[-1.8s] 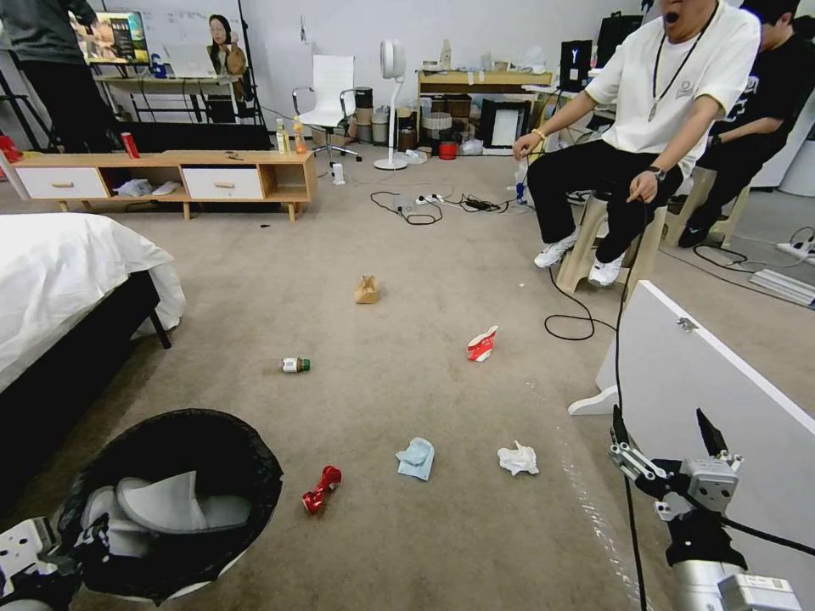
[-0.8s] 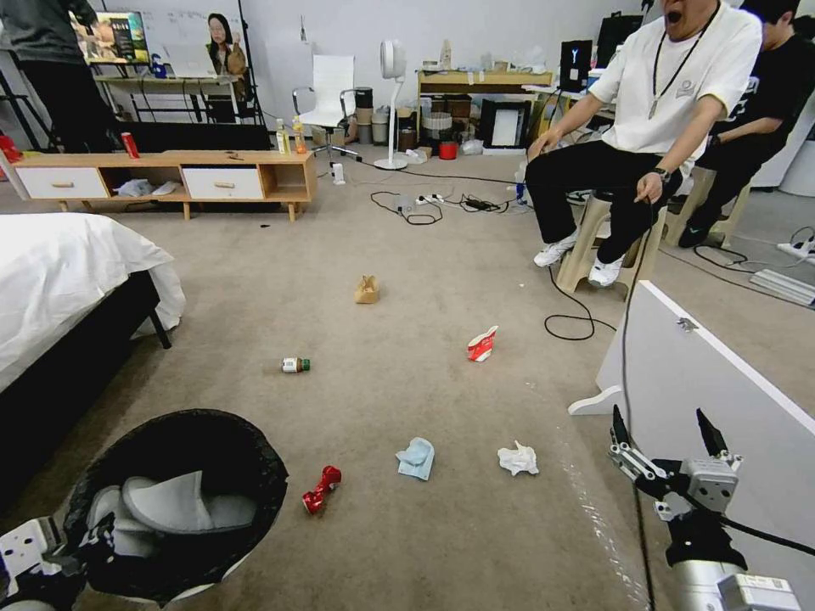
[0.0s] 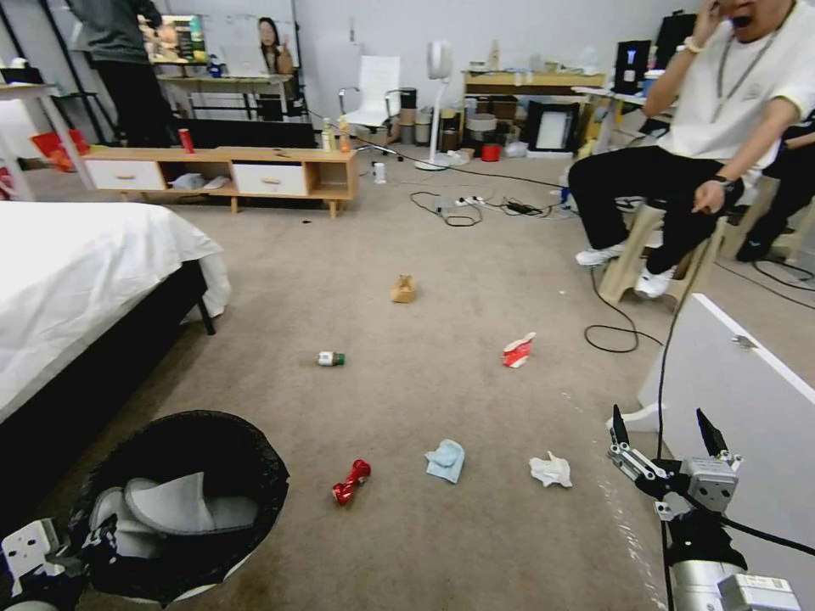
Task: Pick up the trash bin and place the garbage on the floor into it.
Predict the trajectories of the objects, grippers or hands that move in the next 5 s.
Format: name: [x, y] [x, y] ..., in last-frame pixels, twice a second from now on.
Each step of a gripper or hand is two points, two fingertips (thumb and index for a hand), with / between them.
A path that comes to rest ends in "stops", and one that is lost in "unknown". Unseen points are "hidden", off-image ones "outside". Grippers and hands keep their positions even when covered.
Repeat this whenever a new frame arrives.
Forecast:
trash bin with black liner: [178, 508] [180, 509] [181, 510] [181, 511] [181, 510] [182, 510] [182, 510] [183, 511] [186, 512] [191, 514] [205, 515]
light blue cloth: [444, 461] [480, 466] [481, 467] [483, 476] [489, 507] [492, 518] [494, 528] [498, 529] stops
hand on the left: [716, 15]/[713, 3] [810, 20]/[806, 1] [811, 22]/[810, 3] [781, 54]/[777, 38] [658, 179]/[641, 179] [651, 189]/[631, 192] [643, 200]/[621, 205] [655, 197]/[639, 202] [678, 186]/[671, 194] stops
hand on the right: [697, 204]/[693, 211] [770, 215]/[765, 223] [775, 216]/[771, 224] [783, 219]/[778, 228] [810, 230]/[805, 241] outside outside outside outside outside outside
robot's left gripper: [106, 524]/[111, 521] [107, 526]/[112, 523] [108, 527]/[113, 524] [107, 528]/[112, 525] [107, 527]/[112, 525] [108, 527]/[113, 524] [110, 527]/[115, 524] [111, 528]/[116, 525] [114, 528]/[119, 525] [118, 526]/[123, 524] [133, 528]/[138, 526]

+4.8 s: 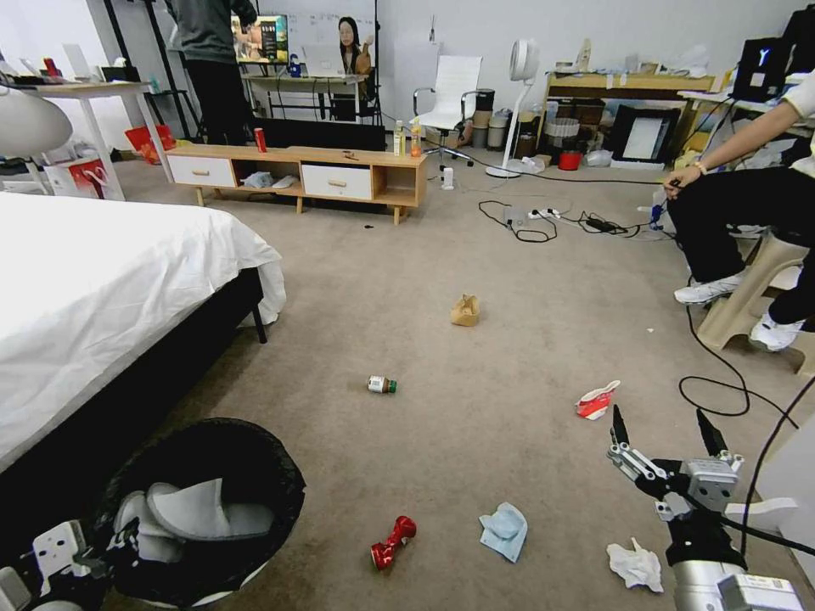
trash bin with black liner: [199, 514] [214, 516] [215, 517] [215, 518] [214, 518] [215, 519] [218, 521] [220, 522] stops
robot's left gripper: [129, 527]/[134, 524] [144, 527]/[148, 524] [145, 528]/[150, 525] [145, 527]/[149, 525] [145, 526]/[150, 524] [147, 526]/[152, 524] [149, 528]/[154, 526] [153, 528]/[158, 526] stops

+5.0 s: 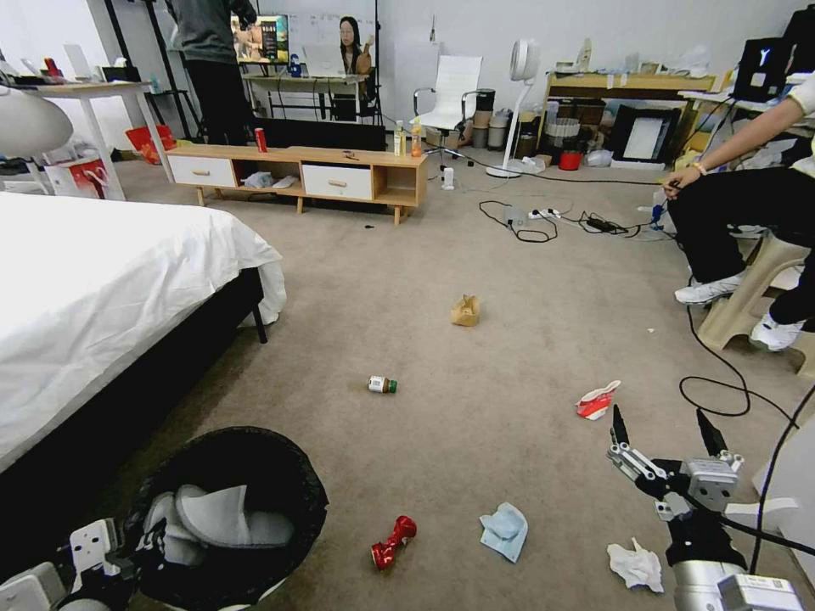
trash bin with black liner: [225, 521] [229, 522] [234, 519] [238, 525] [242, 531] [242, 533] [244, 530] [247, 523] [261, 514] stops
robot's left gripper: [156, 527]/[161, 525] [159, 527]/[164, 525] [165, 523]/[170, 521] [176, 542]/[180, 540] [177, 539]/[182, 536] [176, 540]/[181, 538] [177, 536]/[182, 534] [180, 528]/[184, 526] [193, 512]/[197, 510] stops

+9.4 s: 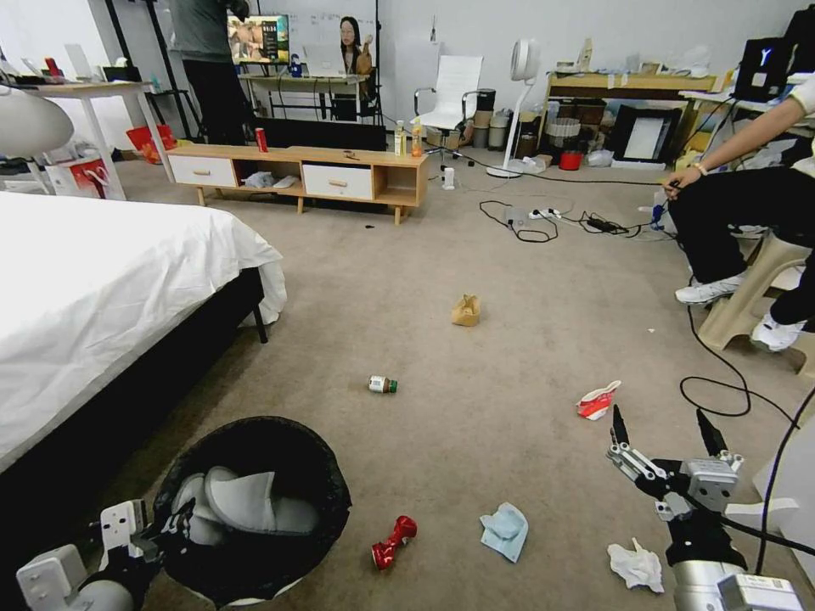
trash bin with black liner: [252, 512] [259, 512] [266, 512] [273, 512] [268, 509] [264, 506] [261, 504] [262, 504] [257, 506] [251, 508] [247, 509]
robot's left gripper: [186, 506]/[190, 504] [187, 503]/[191, 501] [191, 501]/[195, 499] [203, 496]/[208, 495] [198, 494]/[203, 493] [193, 492]/[197, 491] [191, 492]/[195, 491] [192, 492]/[197, 491] [188, 493]/[193, 492] [179, 500]/[183, 499] [178, 501]/[183, 499]
robot's right gripper: [699, 418]/[617, 412] [699, 418]/[617, 412] [699, 418]/[617, 412] [699, 418]/[617, 412] [699, 418]/[617, 412] [700, 418]/[617, 412] [782, 417]/[681, 403] [745, 387]/[654, 381] [624, 393]/[563, 391] [561, 458]/[509, 451] [554, 507]/[504, 499]

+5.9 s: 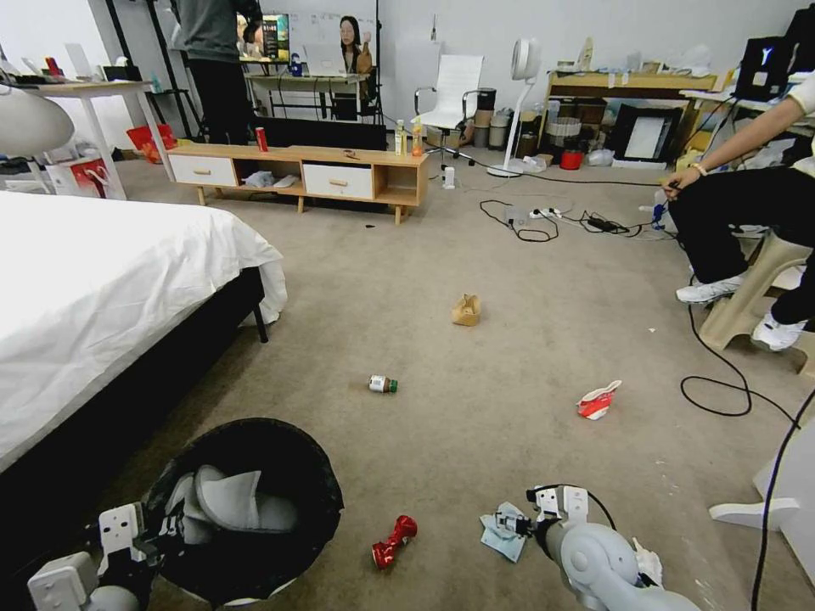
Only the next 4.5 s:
trash bin with black liner: [243, 512] [239, 513] [236, 515] [236, 516] [236, 518] [236, 519] [239, 520] [243, 521] [251, 508] [247, 480]
light blue cloth: [504, 531] [503, 530] [501, 530] [502, 528] [509, 524] [510, 519] [511, 516] [520, 503] [521, 414] [474, 350]
robot's left gripper: [175, 505]/[179, 504] [171, 507]/[176, 505] [168, 510]/[172, 508] [164, 511]/[168, 510] [167, 512]/[171, 511] [167, 514]/[172, 513] [171, 516]/[175, 514] [174, 515]/[178, 514] [185, 507]/[189, 505] [184, 483]/[188, 481]
robot's right gripper: [541, 524]/[495, 517] [549, 531]/[504, 523] [522, 532]/[481, 524] [514, 535]/[475, 527] [530, 535]/[491, 527] [525, 534]/[503, 529] [519, 529]/[518, 529] [531, 515]/[530, 515] [530, 415]/[530, 415] [475, 355]/[474, 355]

